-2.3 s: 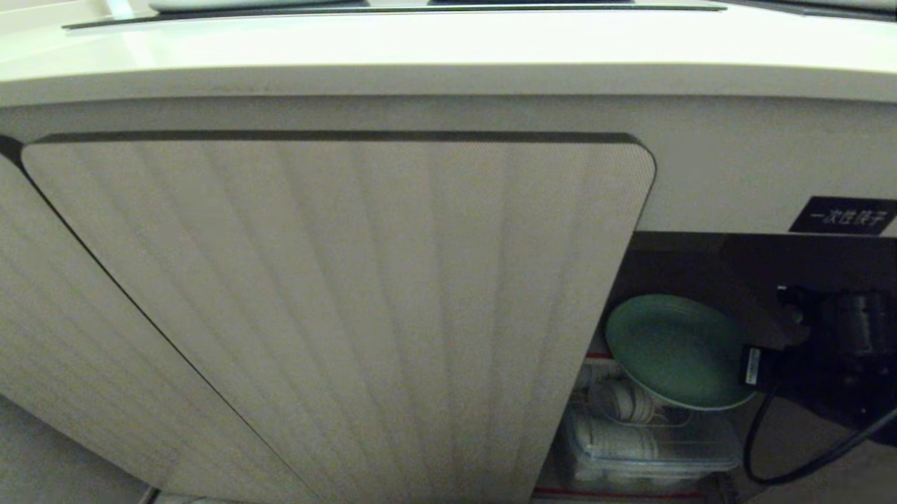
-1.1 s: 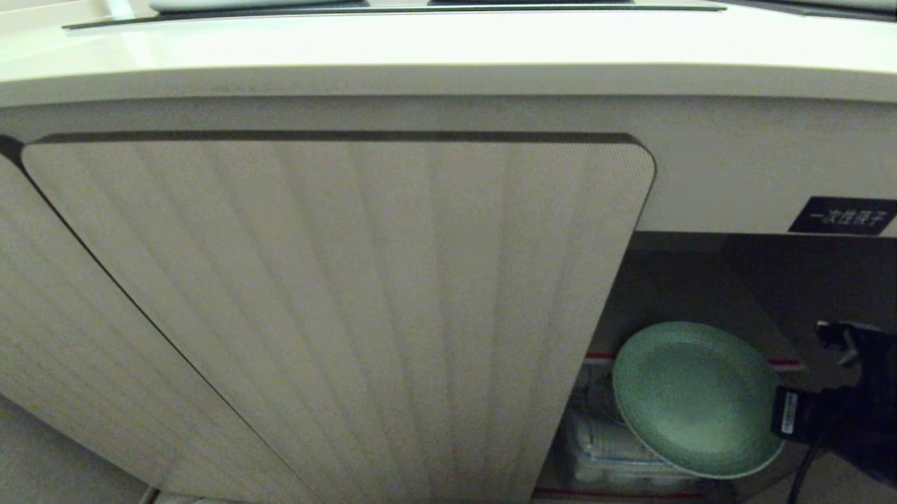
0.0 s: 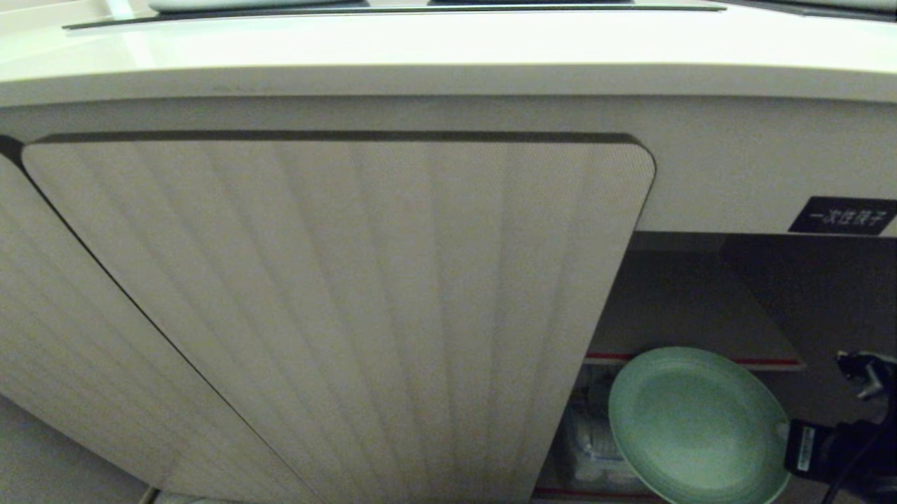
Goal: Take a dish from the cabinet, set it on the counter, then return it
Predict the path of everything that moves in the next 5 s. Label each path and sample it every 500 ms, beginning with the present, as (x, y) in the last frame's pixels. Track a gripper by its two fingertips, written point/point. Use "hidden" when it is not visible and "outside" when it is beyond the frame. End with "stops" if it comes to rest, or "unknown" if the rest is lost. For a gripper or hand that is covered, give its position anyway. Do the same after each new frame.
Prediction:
green plate: (699, 428) (701, 444) (701, 463) (702, 480) (702, 495) (700, 503) (698, 503) (693, 503) stops
robot's right gripper: (786, 432)/(791, 433) (785, 449)/(790, 450) (789, 474)/(794, 475) (798, 498)/(803, 499) outside outside outside outside outside stops

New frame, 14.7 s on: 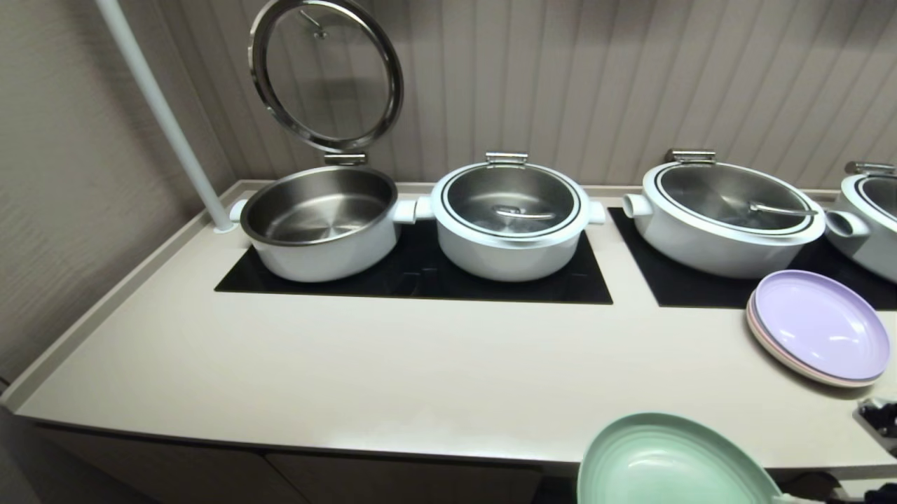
green plate: (680, 497) (664, 464) (601, 433) (538, 402) (498, 382) (483, 369) (475, 369) (471, 370) (471, 372) stops
robot's right gripper: outside (747, 457)/(751, 458) (674, 411)/(678, 411) (604, 377)/(607, 377) (564, 367)/(568, 367) (550, 362)/(554, 363) (538, 365)/(542, 366) (533, 366)/(537, 367) (533, 370)/(536, 371) (517, 366)/(554, 378) (515, 362)/(569, 377)

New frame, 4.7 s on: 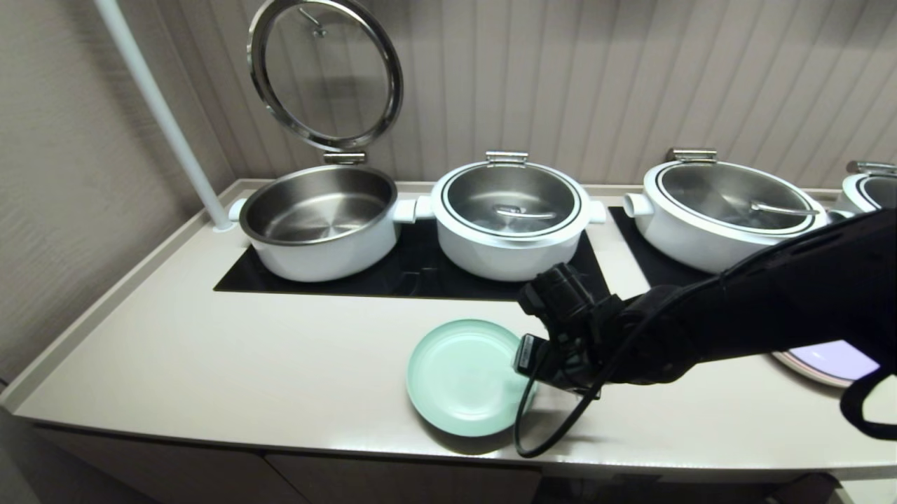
robot's right gripper: (515, 366)/(561, 381) (517, 356)/(575, 369) (554, 338)/(565, 339) (586, 274)/(589, 274) (689, 182)/(693, 181) (796, 244)/(800, 243) outside outside outside outside outside

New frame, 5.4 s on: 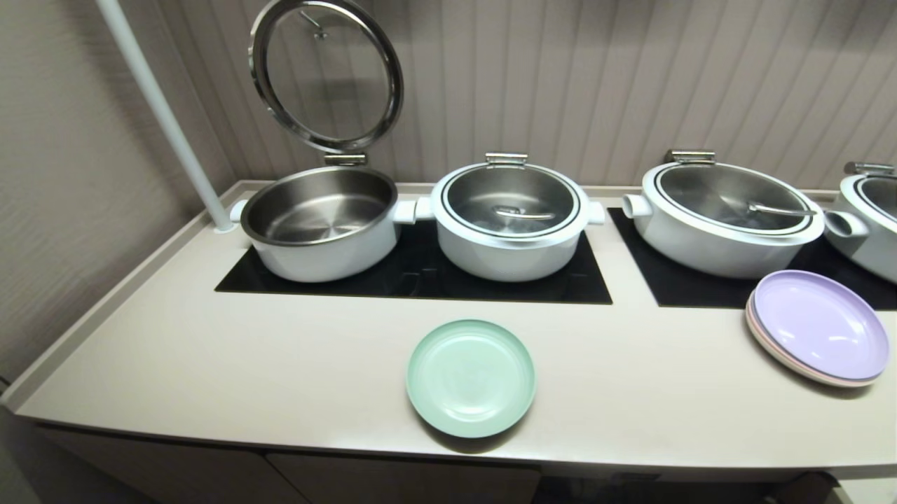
green plate: (471, 379) (503, 381) (535, 384) stops
robot's right gripper: outside outside outside outside outside outside outside (813, 355)/(816, 354) (657, 353)/(659, 352) (614, 341)/(616, 340) (608, 352)/(610, 352)

